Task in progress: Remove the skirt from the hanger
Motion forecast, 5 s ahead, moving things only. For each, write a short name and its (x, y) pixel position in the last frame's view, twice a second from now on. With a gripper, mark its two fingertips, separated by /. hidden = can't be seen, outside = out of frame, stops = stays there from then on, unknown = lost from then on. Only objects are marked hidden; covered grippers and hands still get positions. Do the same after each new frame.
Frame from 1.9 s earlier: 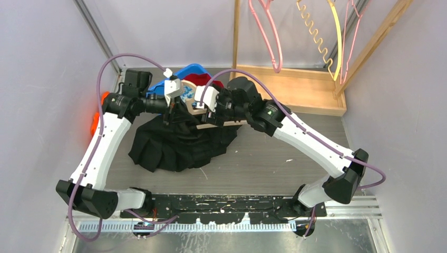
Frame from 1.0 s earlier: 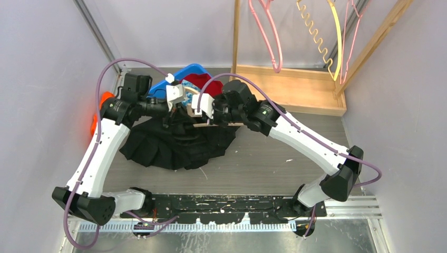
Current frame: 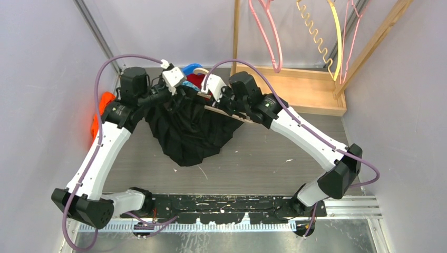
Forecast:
wooden hanger: (213, 100) (225, 103) (225, 76) (245, 55) (271, 44) (294, 36) (304, 35) (311, 33) (308, 29) (305, 25) (302, 25)
robot's left gripper: (183, 87)/(191, 98) (190, 89)/(190, 89) (163, 79)/(163, 79) (188, 71)/(188, 71) (201, 93)/(201, 94) (201, 98)/(201, 98) (202, 98)/(202, 98) (202, 98)/(202, 98) (201, 100)/(202, 100) stops
robot's right gripper: (218, 104)/(218, 102) (225, 108)/(225, 107) (235, 92)/(236, 90) (252, 60)/(253, 59) (274, 64)/(275, 63) (304, 60)/(306, 58) (317, 62)/(319, 61) (322, 70)/(324, 69) (303, 39)/(305, 39) (306, 18)/(308, 18) (301, 19)/(302, 19)

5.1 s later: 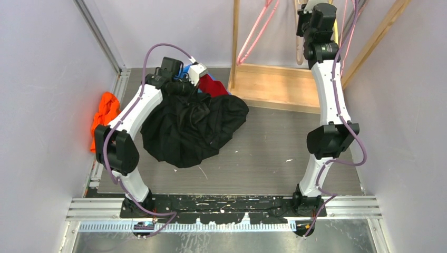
wooden hanger: (302, 25) (303, 30) (304, 31) (305, 30) (303, 27) (301, 27) (302, 26) (303, 27) (305, 27) (309, 30) (311, 31)
robot's left gripper: (198, 101)/(198, 101) (198, 102)/(198, 102) (196, 106)/(196, 106) (196, 106)/(197, 106) (197, 107)/(197, 107) (199, 109)/(199, 109) (199, 110)/(199, 110) (202, 111)/(202, 111) stops
robot's right gripper: (302, 20)/(303, 20) (304, 28)/(306, 27) (305, 31)/(306, 31) (305, 25)/(307, 25) (301, 26)/(303, 26) (301, 27)/(302, 27) (301, 25)/(303, 25) (300, 28)/(304, 28) (292, 38)/(308, 36) (295, 42)/(318, 40) (301, 45)/(326, 43)

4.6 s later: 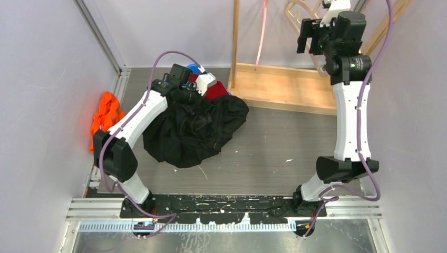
black skirt: (192, 129) (192, 129) (192, 129) (192, 129) (192, 129) (192, 129) (192, 129) (192, 129) (193, 129) (192, 111) (185, 86)
yellow hanger with wavy bar: hidden hidden hidden (330, 34) (329, 34) (327, 34) (325, 34) (321, 33) (319, 33) stops
robot's left gripper: (202, 111)/(203, 111) (202, 113)/(202, 113) (202, 112)/(202, 113) (199, 106)/(206, 113) (196, 126)/(196, 126) (190, 60)/(190, 60) (176, 108)/(192, 123) (181, 117)/(196, 130) (193, 125)/(193, 125) (180, 71)/(180, 71) (166, 37)/(167, 37)
robot's right gripper: (299, 40)/(324, 38) (302, 45)/(327, 43) (309, 32)/(338, 31) (261, 63)/(285, 53) (252, 75)/(274, 62) (253, 80)/(275, 66) (252, 82)/(274, 67) (249, 84)/(270, 70) (249, 85)/(269, 70) (246, 88)/(266, 72) (243, 90)/(262, 73)

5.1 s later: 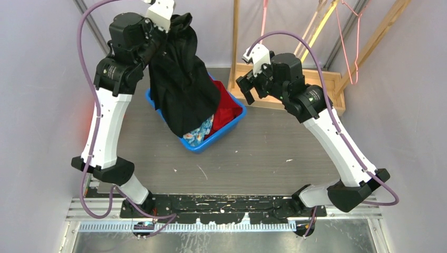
black skirt: (182, 79) (180, 100) (188, 108) (190, 111) (190, 110) (193, 112) (199, 124) (208, 142) (217, 159) stops
blue plastic bin: (196, 108) (196, 108) (196, 108) (196, 108) (196, 108) (196, 108) (200, 117) (206, 134) (212, 150) stops
red garment: (212, 103) (212, 103) (212, 103) (212, 103) (212, 103) (212, 103) (213, 110) (217, 122) (220, 133) stops
robot's left gripper: (163, 31)/(164, 32) (194, 93)/(194, 94) (207, 104)/(208, 104) (208, 119)/(224, 122) (192, 97)/(194, 97) (193, 103)/(193, 103) (202, 141)/(202, 141) (213, 169)/(213, 169) (202, 149)/(217, 162) (169, 112)/(192, 116) (154, 96)/(179, 96)

